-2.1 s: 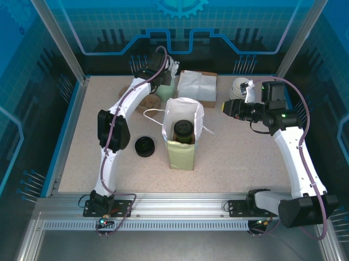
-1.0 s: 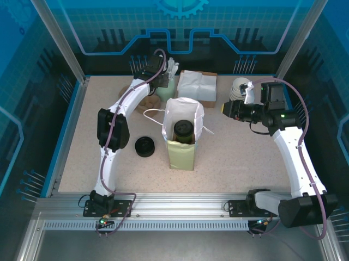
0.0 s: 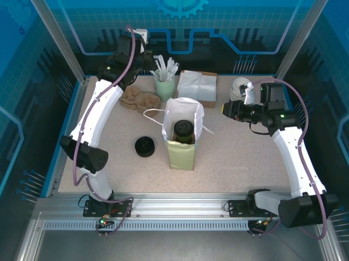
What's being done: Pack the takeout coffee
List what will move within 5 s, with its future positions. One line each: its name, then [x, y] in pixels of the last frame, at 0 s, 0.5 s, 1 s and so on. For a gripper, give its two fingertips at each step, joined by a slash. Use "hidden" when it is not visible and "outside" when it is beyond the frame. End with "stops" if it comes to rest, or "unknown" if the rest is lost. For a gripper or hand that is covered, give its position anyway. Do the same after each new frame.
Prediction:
white paper-wrapped straw: [159, 66] [156, 78] [172, 114] [180, 138] [178, 141] hidden hidden hidden hidden hidden hidden
robot's left gripper: [146, 54]/[147, 54] [145, 74]/[146, 75] [161, 109]/[162, 109] [178, 128]/[178, 129] [177, 129]/[184, 134] [162, 116]/[176, 124] [142, 117]/[159, 122] [136, 119]/[154, 124] [136, 120]/[154, 125] stops
robot's right gripper: [221, 109]/[224, 110] [221, 108]/[224, 109] [222, 103]/[225, 104] [215, 98]/[219, 99] [209, 97]/[214, 98] [206, 88]/[213, 90] [196, 84]/[203, 85] [191, 84]/[200, 85] [192, 86]/[201, 86] [196, 87]/[203, 87] [196, 87]/[199, 88]

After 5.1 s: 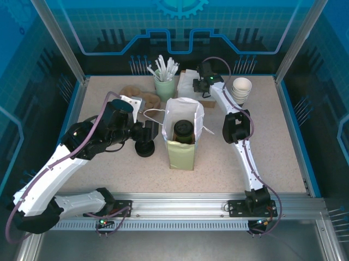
white paper napkin: [197, 85] [198, 79] [197, 62] [197, 40] [193, 57] [189, 78] [184, 92] [181, 102] [180, 111] [179, 116] [179, 121]
robot's left gripper: [138, 122]/[156, 126] [138, 122]/[156, 126] [137, 123]/[155, 127] [142, 119]/[160, 123] [151, 117]/[169, 121] [159, 117]/[173, 120] [160, 116]/[171, 118] [163, 117]/[169, 118] [166, 117]/[167, 118] stops
robot's right gripper: [196, 87]/[199, 87] [197, 79]/[198, 79] [200, 63]/[200, 63] [206, 43]/[206, 43] [200, 61]/[200, 61] [199, 81]/[199, 81] [191, 94]/[191, 94] [186, 102]/[186, 102] [183, 111]/[183, 111] [183, 119]/[183, 120] [187, 125]/[187, 125]

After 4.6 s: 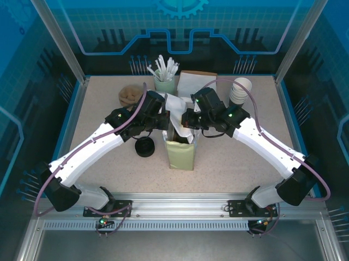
white paper napkin: [179, 117] [179, 122] [179, 124] [180, 125] [181, 127] stops
robot's left gripper: [166, 118]/[166, 118] [165, 118]/[165, 118] [165, 118]/[165, 118] [164, 118]/[165, 118] [164, 118]/[166, 118] [162, 118]/[172, 119] [160, 113]/[172, 114] [113, 99]/[134, 96] [96, 124]/[116, 118] [102, 128]/[120, 124] [111, 125]/[128, 123]
robot's right gripper: [183, 121]/[183, 121] [188, 126]/[188, 126] [188, 128]/[189, 128] [182, 122]/[189, 122] [179, 114]/[187, 113] [185, 108]/[193, 108] [198, 100]/[207, 100] [225, 104]/[241, 106] [235, 117]/[256, 119] [231, 117]/[251, 117] [230, 121]/[248, 121]

